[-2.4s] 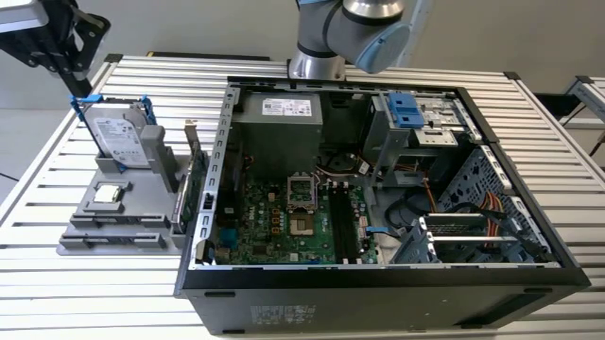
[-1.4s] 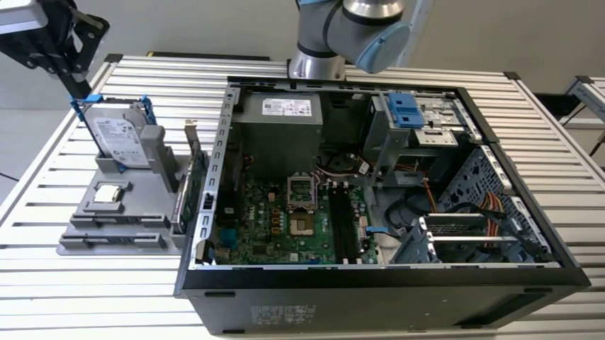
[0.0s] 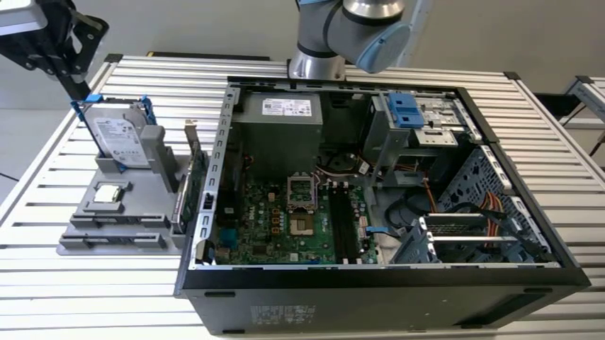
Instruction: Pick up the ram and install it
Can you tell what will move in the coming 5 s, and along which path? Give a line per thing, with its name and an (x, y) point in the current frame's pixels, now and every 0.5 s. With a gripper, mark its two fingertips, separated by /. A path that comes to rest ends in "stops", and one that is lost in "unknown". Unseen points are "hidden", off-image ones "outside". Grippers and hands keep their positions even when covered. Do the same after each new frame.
gripper: (82, 95)/(82, 95) (82, 96)/(82, 96) (81, 96)/(81, 96) (81, 96)/(81, 96) (81, 97)/(81, 97) (79, 99)/(79, 99) (77, 103)/(77, 103) (75, 107)/(75, 107) (73, 110)/(73, 110) stops

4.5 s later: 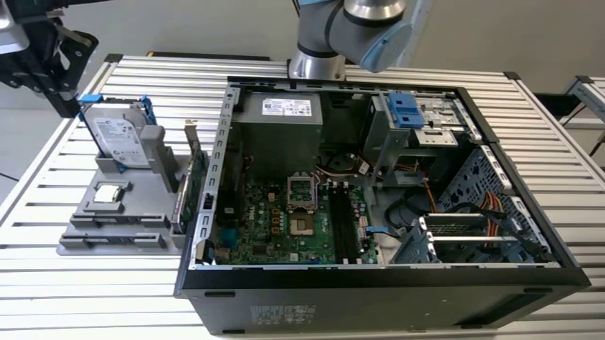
gripper: (72, 112)/(72, 112) (70, 114)/(70, 114) (70, 116)/(70, 116) (69, 117)/(69, 117) (68, 118)/(68, 118) (67, 119)/(67, 119) (67, 120)/(67, 120) (66, 121)/(66, 121) stops

